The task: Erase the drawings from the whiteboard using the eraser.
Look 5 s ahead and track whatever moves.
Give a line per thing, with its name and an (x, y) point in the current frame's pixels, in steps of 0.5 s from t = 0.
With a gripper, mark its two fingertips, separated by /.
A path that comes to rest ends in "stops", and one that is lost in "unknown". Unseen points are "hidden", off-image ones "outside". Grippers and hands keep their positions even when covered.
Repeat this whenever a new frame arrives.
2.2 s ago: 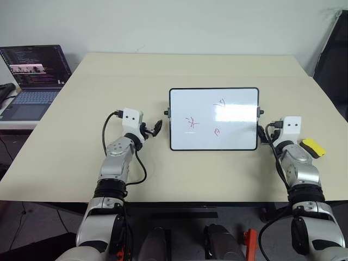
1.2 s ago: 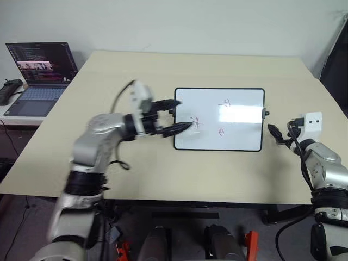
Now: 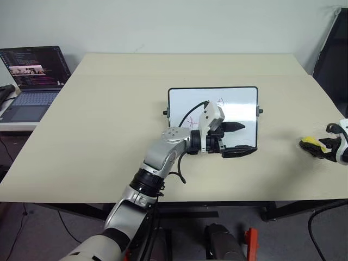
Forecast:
yellow and black eraser: (313, 148) (312, 145) (281, 131) (230, 110) (192, 109) (194, 126) (197, 123) (195, 119) (196, 138) (230, 132) (264, 126)
left gripper: (257, 148)/(245, 127) (256, 149)/(244, 127) (234, 149)/(221, 128) (197, 148)/(185, 128) (176, 149)/(163, 130) (177, 150)/(164, 130) (179, 150)/(165, 131) (181, 150)/(167, 131) (183, 148)/(169, 129) (182, 143)/(169, 123) (182, 138)/(169, 118)
right gripper: (300, 142)/(318, 140) (306, 144)/(318, 142) (279, 133)/(287, 129) (228, 114)/(236, 107) (192, 114)/(198, 105) (194, 131)/(198, 122) (197, 129)/(201, 120) (195, 124)/(200, 115) (197, 143)/(201, 135) (228, 138)/(235, 129) (259, 132)/(269, 122)

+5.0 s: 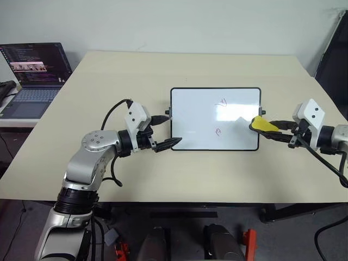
yellow and black eraser: (264, 126) (267, 127) (274, 127) (270, 118) (257, 110) (243, 103) (232, 101) (229, 100) (238, 102) (252, 109) (258, 113)
left gripper: (182, 138)/(169, 118) (185, 138)/(172, 117) (186, 138)/(174, 118) (187, 138)/(175, 118) (189, 140)/(177, 119) (190, 141)/(179, 121) (194, 139)/(182, 119) (194, 137)/(181, 117) (192, 136)/(180, 115) (189, 134)/(177, 113) (187, 133)/(176, 112)
right gripper: (259, 132)/(269, 122) (264, 133)/(272, 123) (271, 134)/(279, 124) (267, 125)/(276, 115) (253, 117)/(262, 107) (240, 109)/(249, 100) (231, 107)/(239, 99) (228, 106)/(235, 97) (237, 109)/(244, 100) (250, 115)/(258, 105) (255, 119)/(264, 109)

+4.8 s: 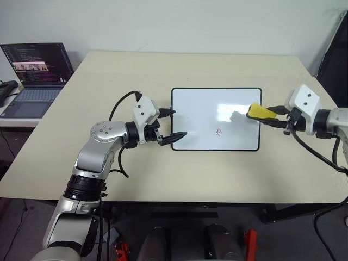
yellow and black eraser: (261, 113) (255, 114) (236, 116) (225, 123) (214, 145) (273, 92) (292, 132) (292, 138) (292, 139) hidden (292, 139)
left gripper: (187, 133)/(176, 111) (188, 135)/(177, 114) (188, 137)/(178, 116) (187, 143)/(177, 122) (188, 144)/(177, 122) (201, 144)/(191, 121) (220, 151)/(212, 127) (212, 144)/(201, 122) (179, 113)/(160, 99) (160, 118)/(135, 115) (160, 124)/(135, 121)
right gripper: (258, 119)/(266, 108) (252, 120)/(260, 110) (234, 122)/(243, 112) (224, 129)/(231, 120) (214, 150)/(220, 140) (269, 99)/(282, 93) (289, 136)/(299, 133) (288, 134)/(301, 132) (278, 113)/(302, 111) (260, 125)/(286, 122) (257, 128)/(283, 126)

